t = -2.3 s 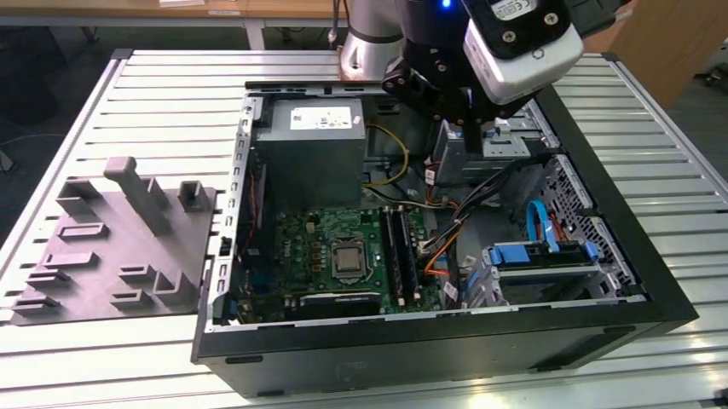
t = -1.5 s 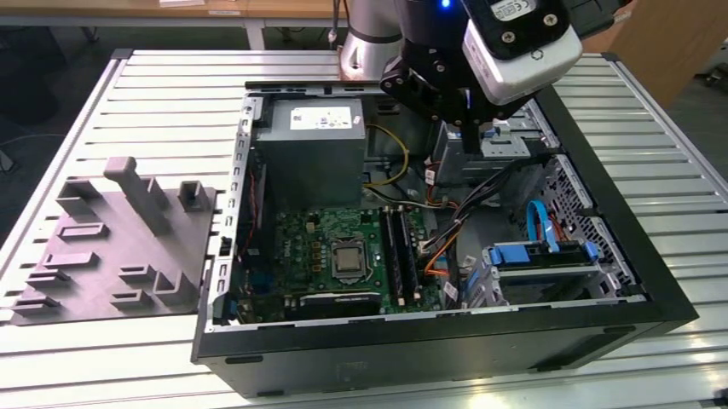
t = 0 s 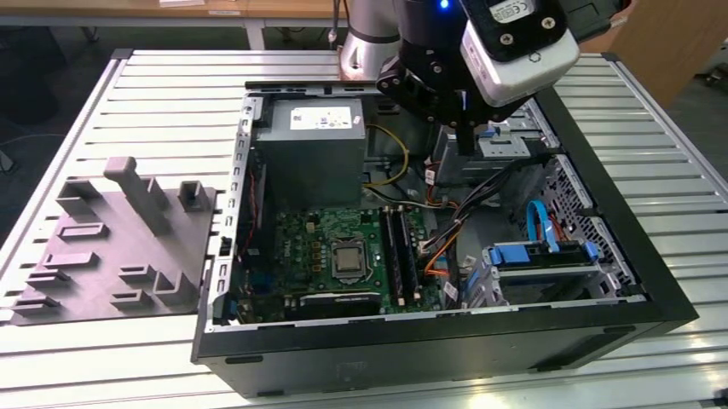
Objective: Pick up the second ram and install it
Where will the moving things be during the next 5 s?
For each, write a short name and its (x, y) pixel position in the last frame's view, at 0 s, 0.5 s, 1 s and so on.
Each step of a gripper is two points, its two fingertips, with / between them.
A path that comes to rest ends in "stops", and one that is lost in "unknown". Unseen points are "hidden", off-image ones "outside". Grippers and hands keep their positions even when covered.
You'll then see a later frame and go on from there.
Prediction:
gripper: (470, 158)/(470, 158) (468, 159)/(468, 159) (467, 160)/(467, 160) (466, 160)/(466, 160) (466, 160)/(466, 160) (466, 160)/(465, 160) (459, 163)/(459, 163) (452, 165)/(452, 165) (448, 166)/(448, 166) (433, 170)/(433, 170) (421, 172)/(421, 172)

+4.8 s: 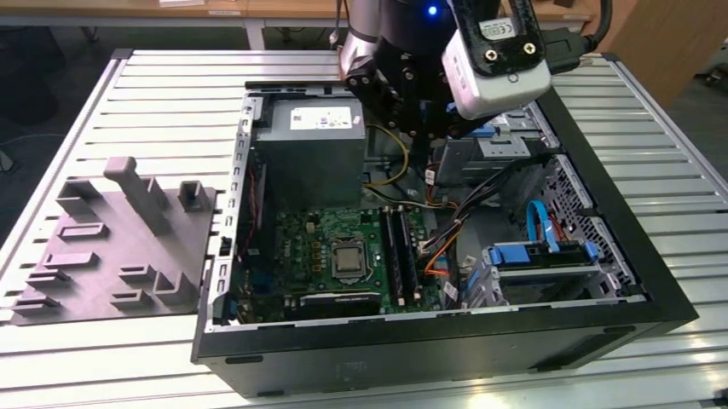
gripper: (424, 171)/(424, 171) (421, 172)/(421, 172) (421, 172)/(421, 172) (420, 172)/(420, 172) (420, 172)/(420, 172) (419, 174)/(419, 174) (419, 175)/(419, 175) (418, 177)/(417, 177) (416, 178)/(415, 178) (414, 182)/(414, 182) (412, 184)/(412, 184)

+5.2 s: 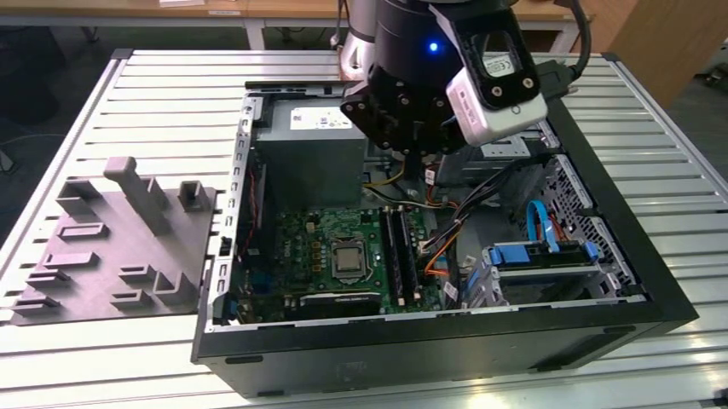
gripper: (412, 184)/(412, 184) (412, 187)/(412, 187) (412, 187)/(412, 187) (415, 189)/(415, 188) (415, 192)/(414, 192) (414, 197)/(414, 197) (413, 203)/(413, 203) (413, 209)/(412, 209) (411, 215)/(411, 215) (409, 228)/(409, 228) (409, 234)/(409, 234)

